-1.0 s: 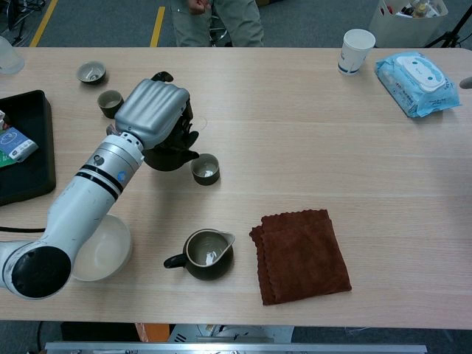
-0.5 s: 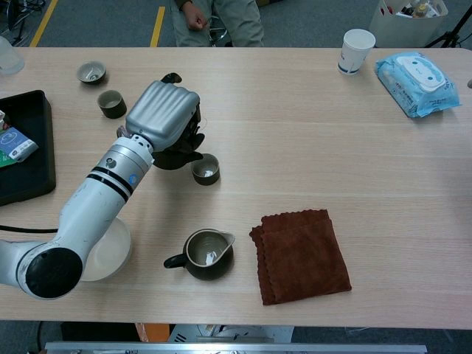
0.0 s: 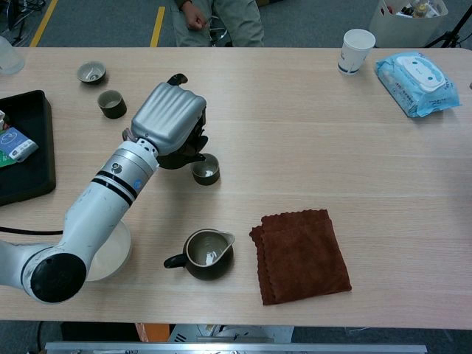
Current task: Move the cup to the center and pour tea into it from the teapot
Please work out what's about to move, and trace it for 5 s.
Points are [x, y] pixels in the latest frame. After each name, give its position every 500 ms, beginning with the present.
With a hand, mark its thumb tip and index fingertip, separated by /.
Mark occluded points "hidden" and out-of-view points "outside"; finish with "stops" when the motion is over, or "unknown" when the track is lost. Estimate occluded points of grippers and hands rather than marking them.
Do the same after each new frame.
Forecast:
black teapot: [177, 142] [178, 140] [175, 136] [173, 132] [170, 129] [172, 137] [166, 133] [131, 138] [117, 148] stops
left robot hand: [206, 138]/[201, 129] [208, 139]/[204, 131] [206, 136]/[202, 127] [204, 133]/[201, 124] [200, 129]/[197, 120] [200, 129]/[194, 119] [188, 117]/[178, 109] [148, 122]/[136, 115] [134, 133]/[122, 126] [132, 138]/[120, 131] [130, 138]/[119, 130]

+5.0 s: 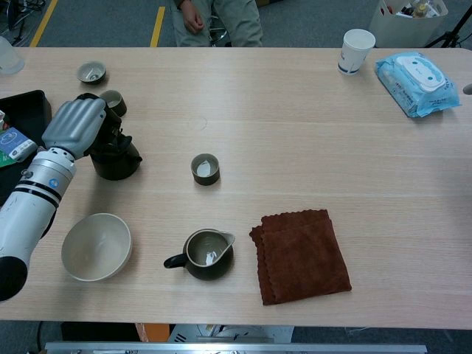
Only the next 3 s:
left robot hand: [130, 138]/[119, 130] [126, 139]/[115, 130] [129, 136]/[117, 127] [137, 131]/[132, 110] [77, 132]/[88, 88] [28, 138]/[43, 86] outside

